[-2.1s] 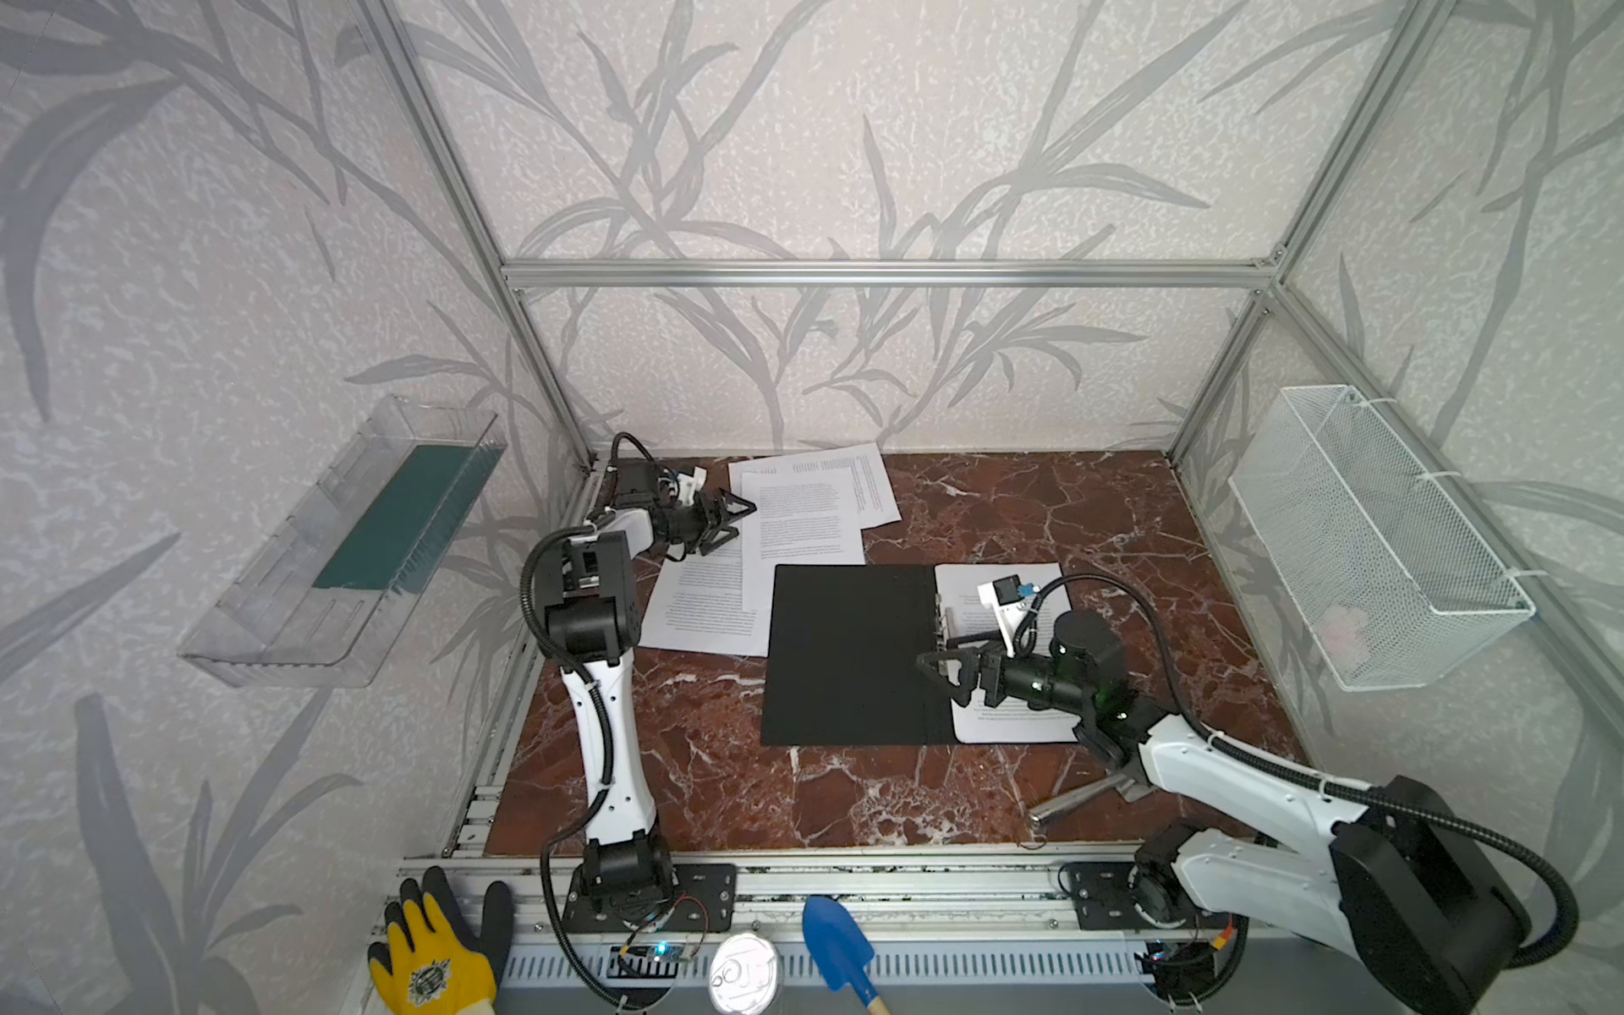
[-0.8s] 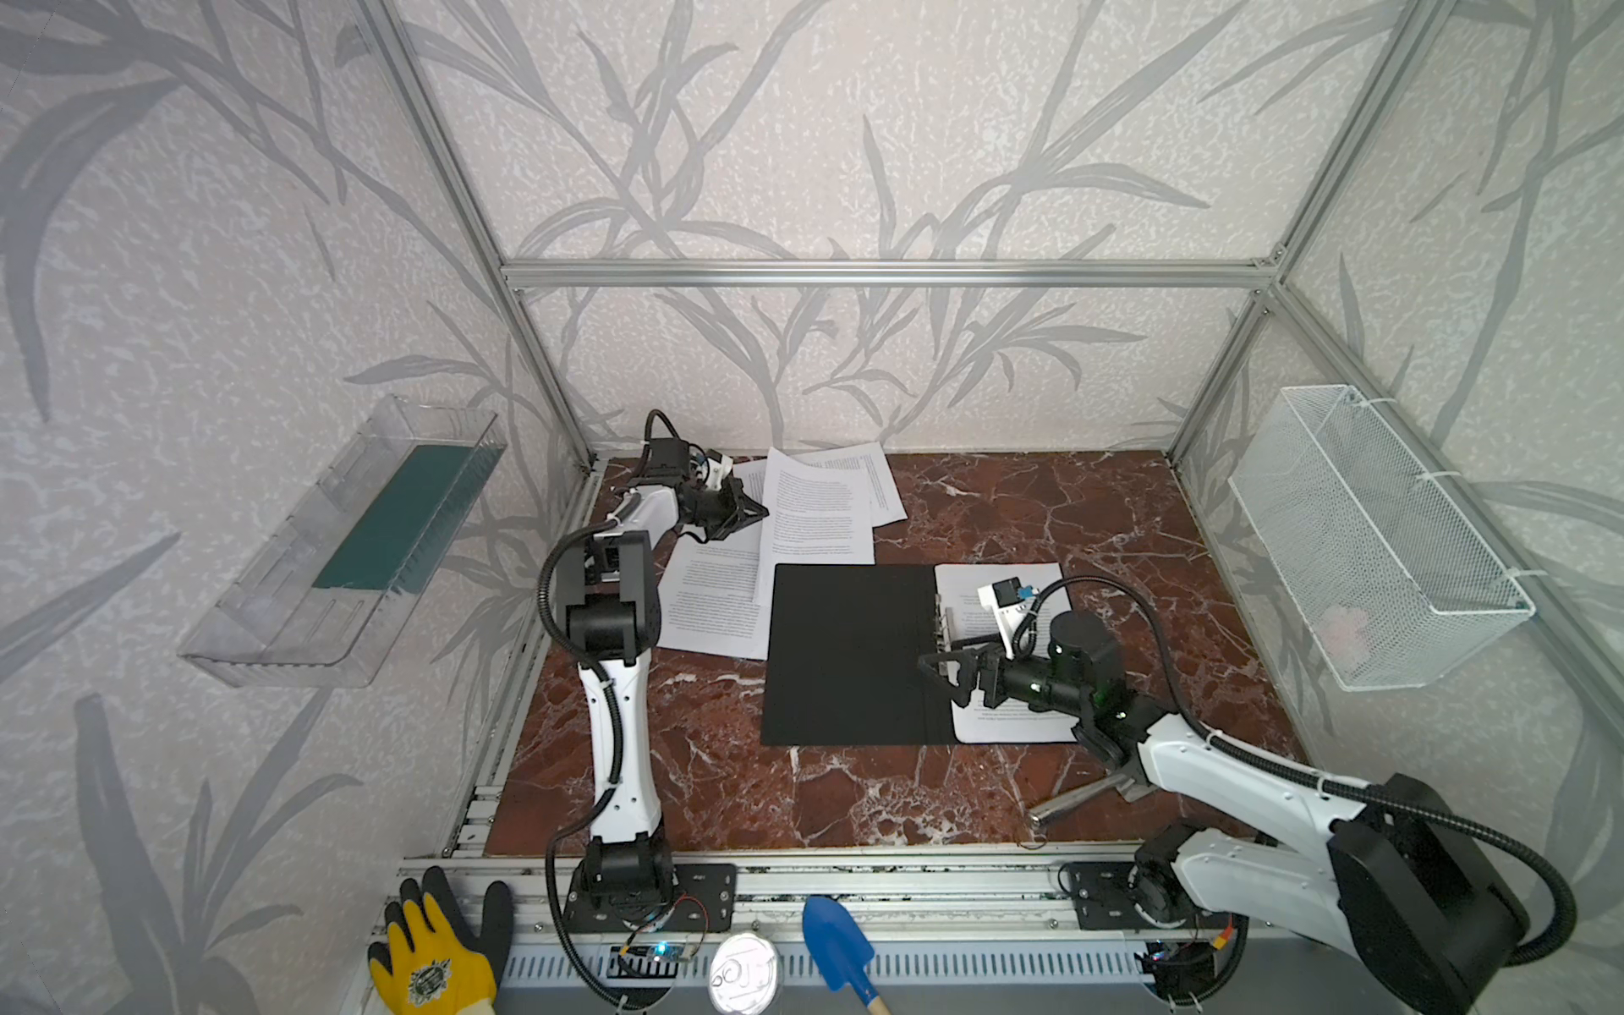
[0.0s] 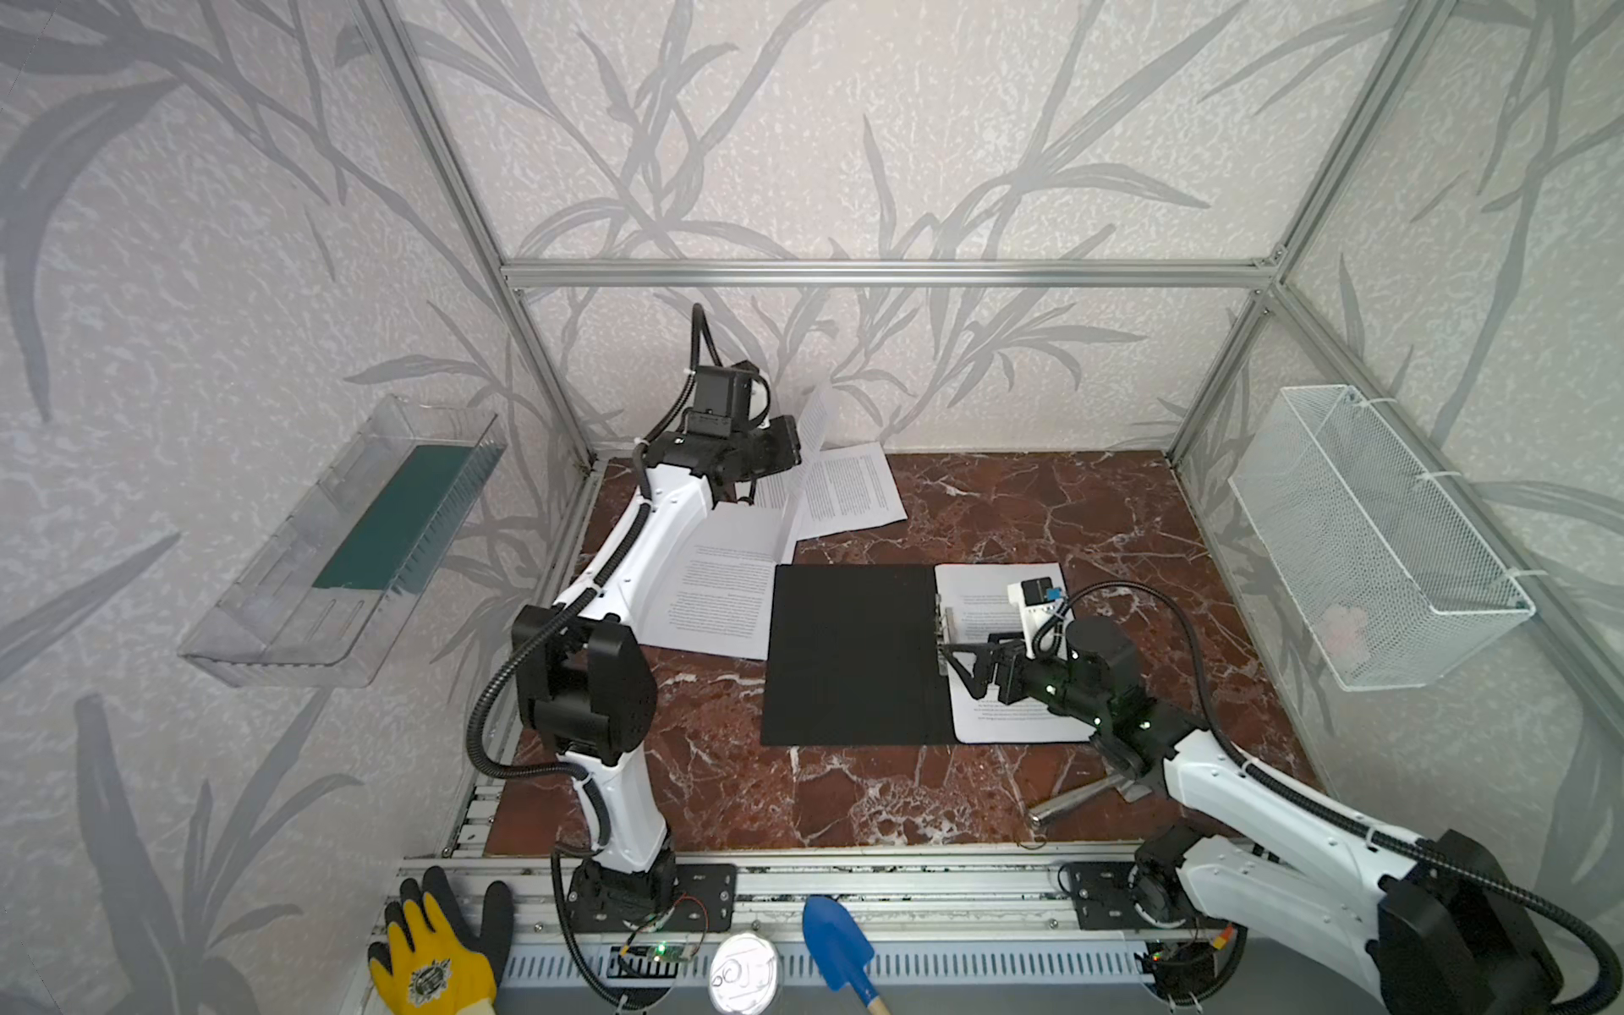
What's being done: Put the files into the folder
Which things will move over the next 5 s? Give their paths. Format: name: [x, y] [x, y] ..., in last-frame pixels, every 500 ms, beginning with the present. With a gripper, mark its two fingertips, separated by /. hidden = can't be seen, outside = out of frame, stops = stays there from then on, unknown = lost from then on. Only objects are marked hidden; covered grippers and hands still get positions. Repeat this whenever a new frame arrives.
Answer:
printed paper sheet: [799, 482] [964, 573] [961, 620] [955, 656] [942, 660] [941, 662] [939, 662] [959, 652] [1018, 647] stops
robot's left gripper: [799, 445]/[800, 445] [988, 543]/[989, 544] [909, 599]/[910, 599] [891, 633]/[892, 633] [872, 648]/[873, 648] [875, 649]/[875, 648] [874, 651]/[875, 651] [864, 636]/[905, 634] [875, 612]/[929, 632] stops
robot's right gripper: [946, 648]/[989, 638] [1019, 622]/[1072, 634] [1047, 626]/[1104, 640] [1009, 645]/[1064, 650] [982, 649]/[1033, 655] [964, 649]/[1002, 655] [966, 648]/[985, 652] [997, 637]/[999, 637] [1058, 630]/[1061, 631] [1051, 623]/[1054, 623] [1038, 620]/[1040, 620]

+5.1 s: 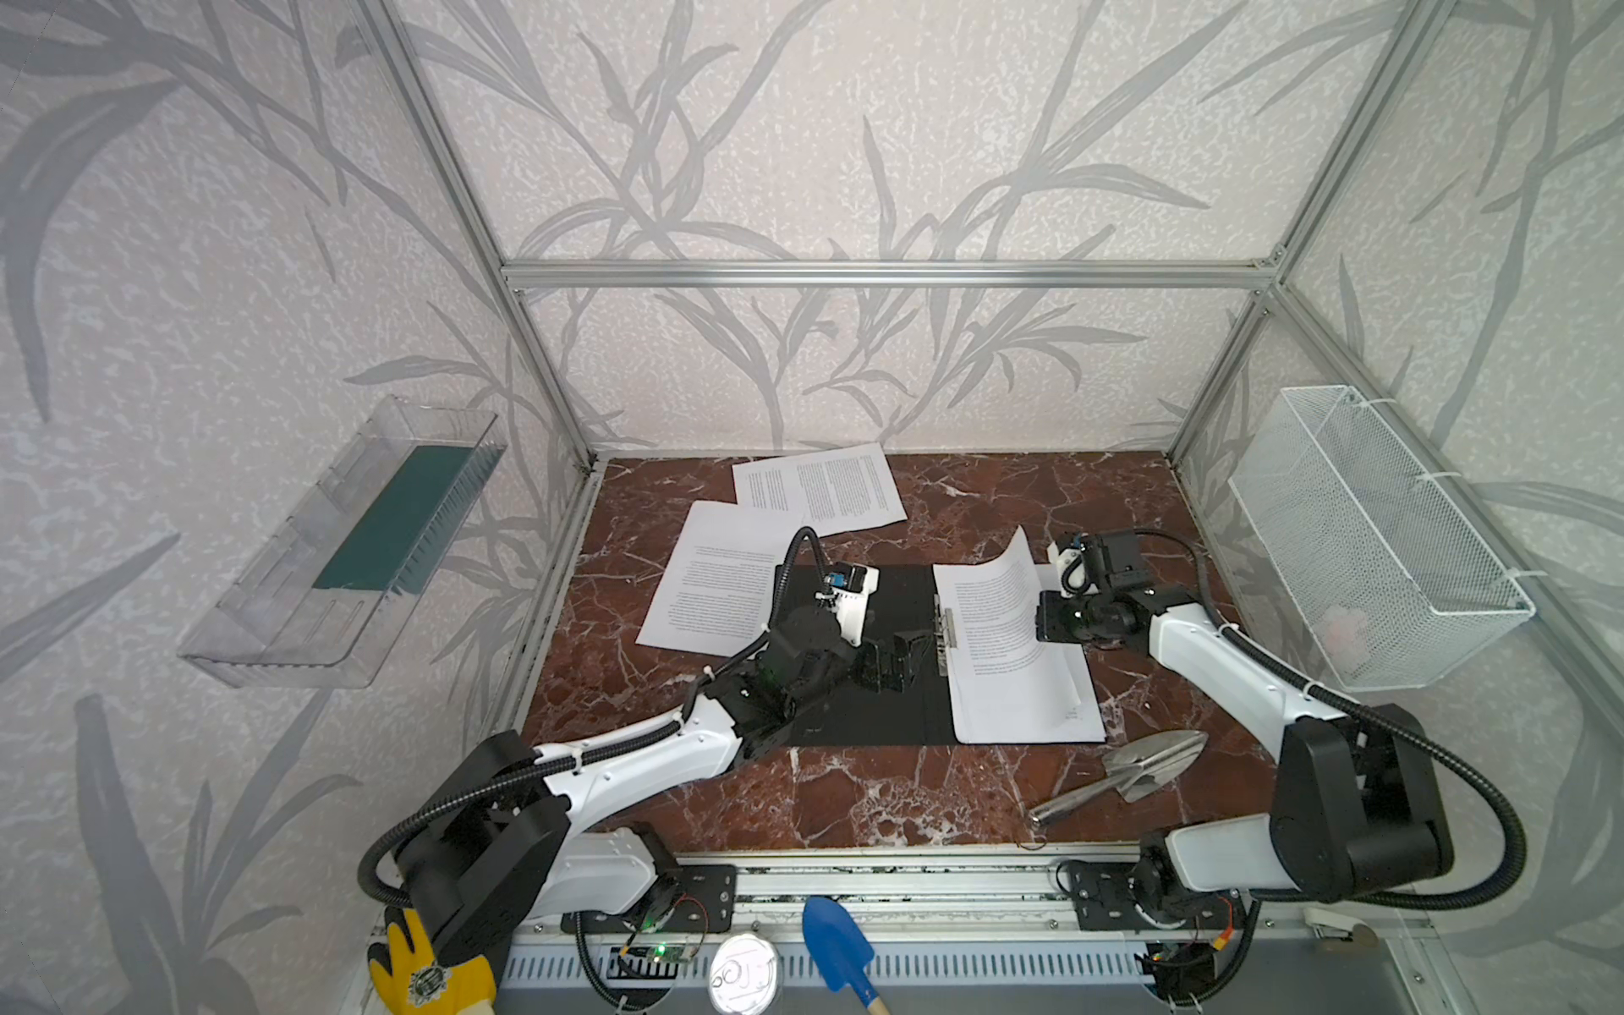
robot's left gripper: [875, 614]/[929, 635] [876, 612]/[931, 633] [876, 612]/[931, 633] [877, 612]/[931, 633] [877, 612]/[931, 633] [875, 614]/[930, 635] [853, 609]/[911, 626] [793, 581]/[853, 579] [723, 513]/[774, 494] [658, 546]/[702, 523] [662, 576]/[706, 554]
robot's right gripper: [1036, 620]/[1039, 620] [1031, 625]/[1034, 626] [1028, 624]/[1031, 624] [1026, 623]/[1028, 623] [1015, 624]/[1044, 629] [1034, 624]/[1084, 635] [1062, 590]/[1118, 614] [994, 652]/[1039, 661] [948, 667]/[993, 657] [936, 664]/[978, 649] [924, 680]/[965, 663]

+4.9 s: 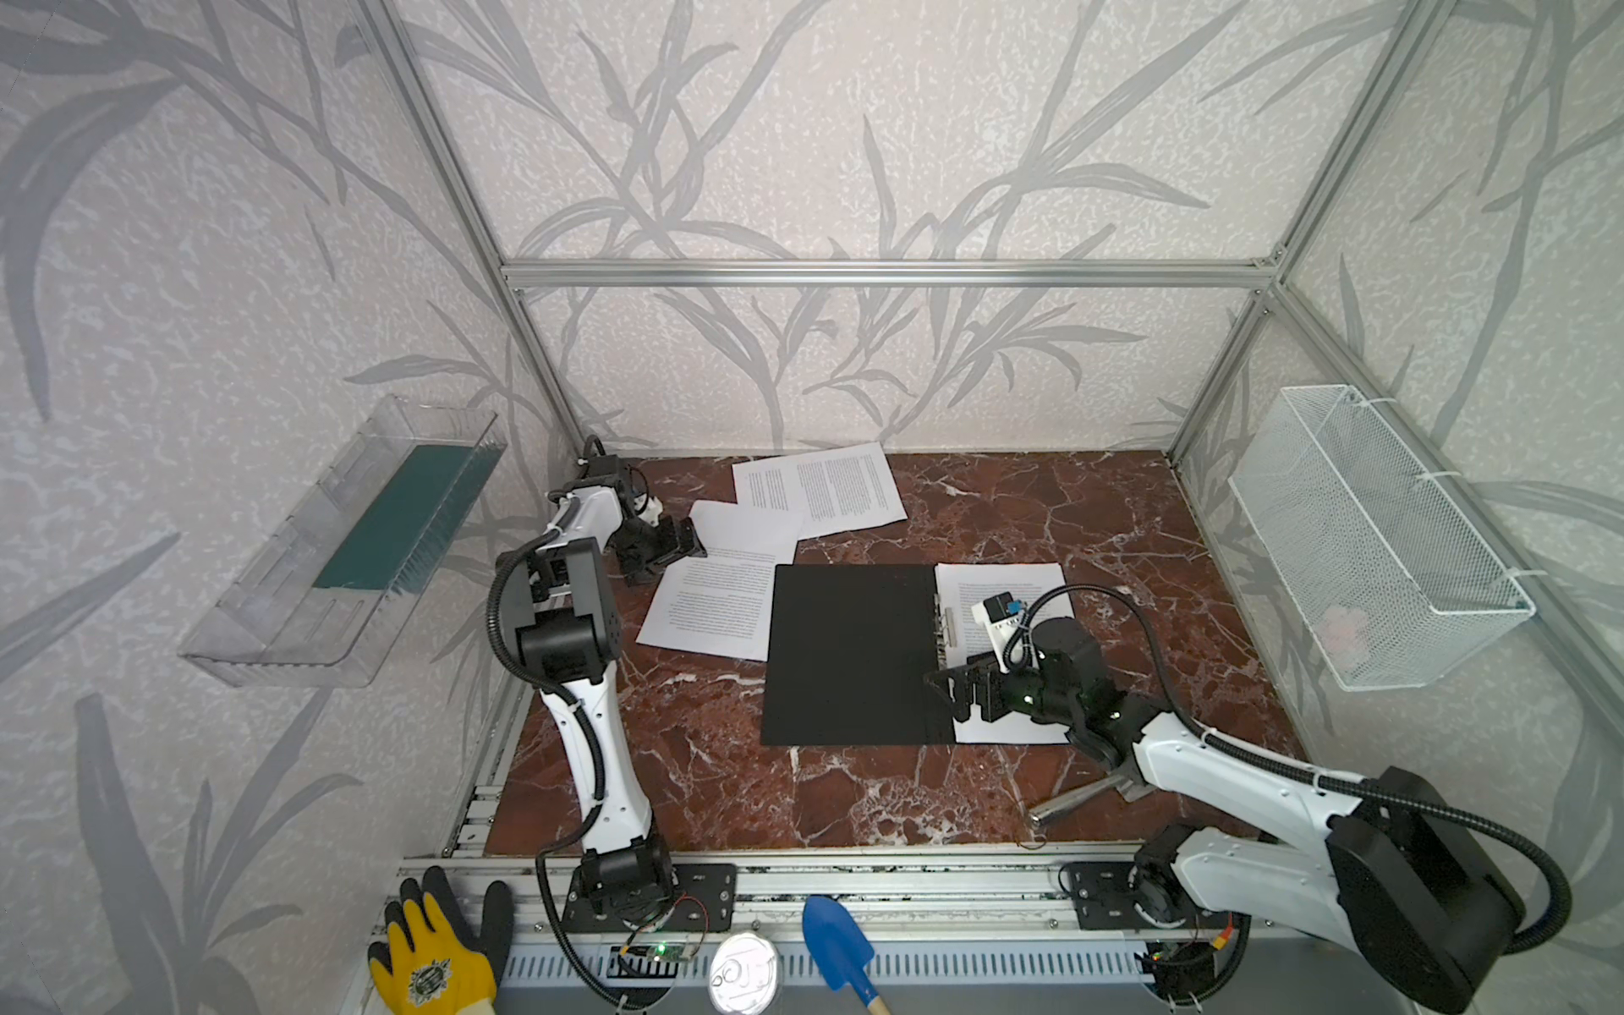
printed paper sheet: [723, 579] [726, 579] [728, 581] [758, 585] [786, 590] [796, 594] [803, 596] [809, 595] [812, 594] [812, 594] [749, 569]
robot's left gripper: [662, 575]/[705, 553] [655, 584]/[696, 559] [664, 588]/[699, 560] [690, 595]/[714, 563] [719, 587]/[741, 556] [739, 596]/[764, 573] [742, 597]/[756, 585] [747, 598]/[758, 589] [759, 598]/[774, 588] [759, 596]/[759, 596] [723, 574]/[724, 574]

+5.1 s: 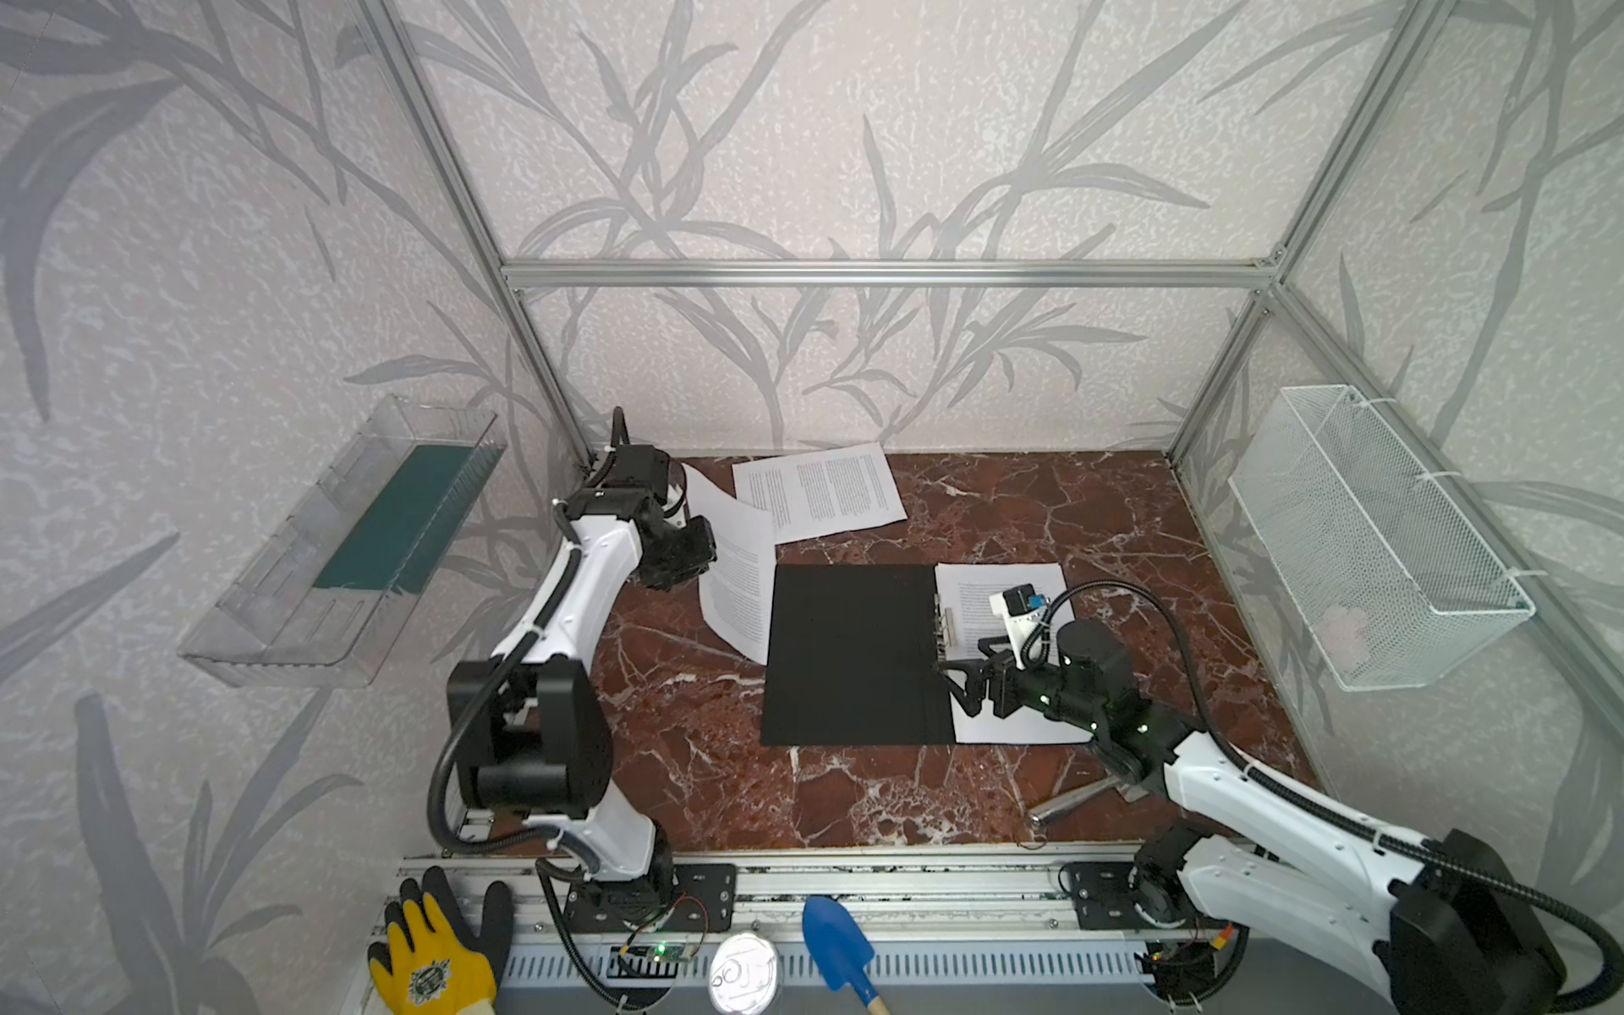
printed paper sheet: [733, 563] [789, 513] [1000, 540] [934, 596] [922, 629] stops
robot's left gripper: [709, 566]/[710, 566] [844, 536]/[846, 537] [986, 568]/[987, 569] [880, 611]/[881, 611] [873, 653]/[874, 652] stops
robot's right gripper: [935, 667]/[977, 645] [971, 654]/[1027, 644] [1028, 632]/[1089, 635] [1019, 642]/[1080, 642] [999, 658]/[1058, 654] [1044, 630]/[1100, 651] [1065, 642]/[1113, 681] [1051, 640]/[1094, 681] [1046, 639]/[1090, 677] [1042, 637]/[1094, 669] [985, 618]/[1038, 628]

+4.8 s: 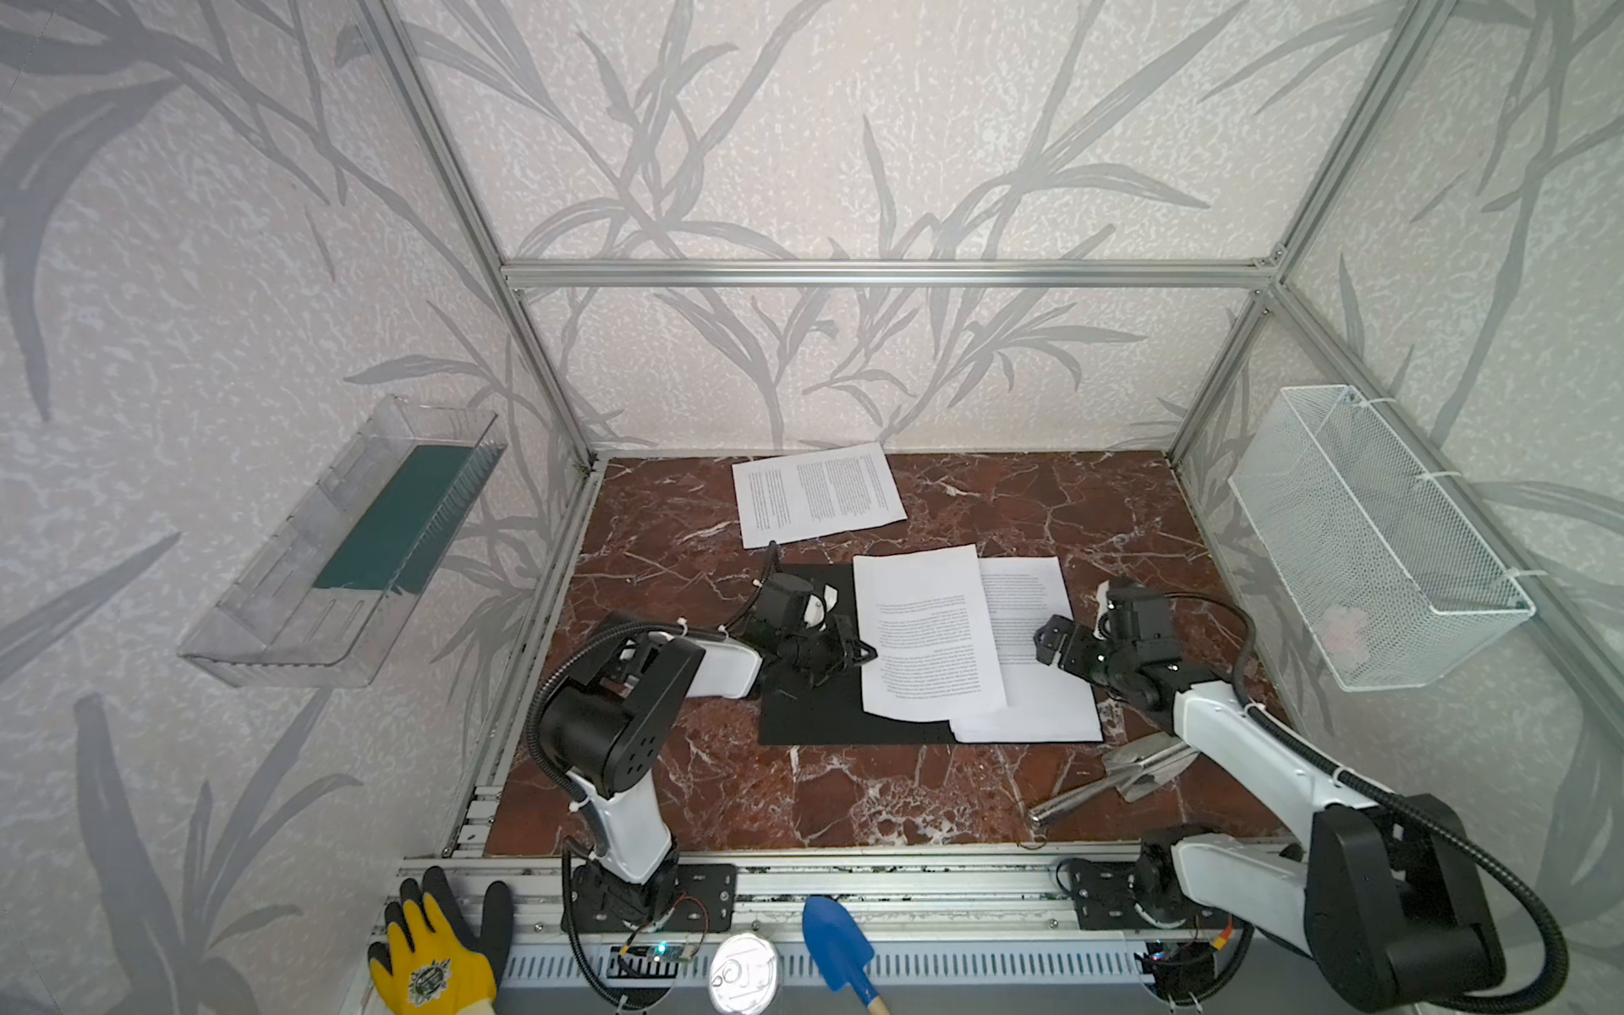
printed paper sheet: [926, 634] [925, 642] [923, 641] [944, 639] [1000, 639] [1012, 640] stops
robot's left gripper: [876, 655]/[876, 655] [873, 666]/[874, 666] [871, 667]/[872, 667] [872, 661]/[882, 654] [862, 621]/[896, 617] [861, 632]/[899, 630] stops
robot's right gripper: [1036, 636]/[1091, 661] [948, 626]/[997, 633] [947, 624]/[968, 628] [963, 625]/[966, 625] [1035, 611]/[1038, 612] [1056, 624]/[1059, 623] [1043, 622]/[1046, 622] [1038, 617]/[1040, 617] [1044, 614]/[1047, 615] [1044, 624]/[1047, 624] [1033, 621]/[1083, 623]

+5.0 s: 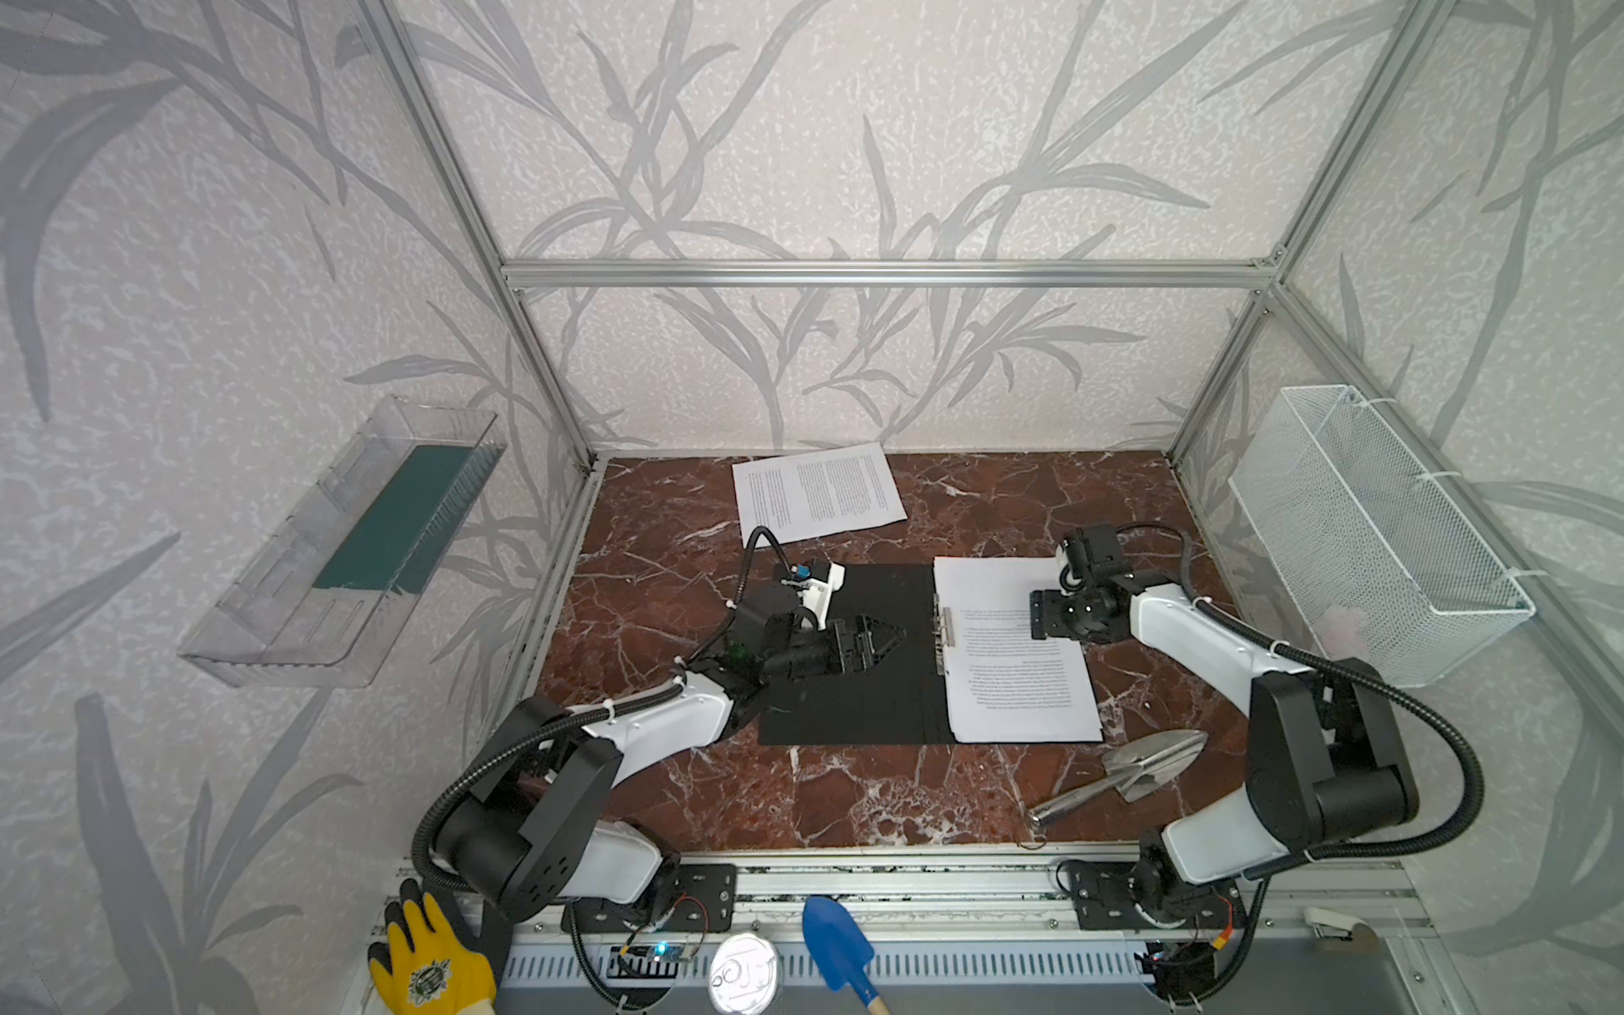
robot's left gripper: [867, 639]/[904, 635] [865, 642]/[903, 637] [864, 640]/[903, 634] [864, 640]/[903, 634] [853, 640]/[894, 633] [781, 613]/[834, 599] [721, 576]/[764, 546] [734, 563]/[764, 530] [752, 539]/[772, 506] [769, 522]/[782, 492] [790, 500]/[800, 475]
robot's right gripper: [1033, 621]/[1083, 623] [969, 541]/[1015, 538] [956, 554]/[999, 552] [955, 555]/[998, 553] [953, 540]/[999, 541] [993, 584]/[1051, 593] [983, 633]/[1034, 639] [955, 631]/[1001, 626] stops

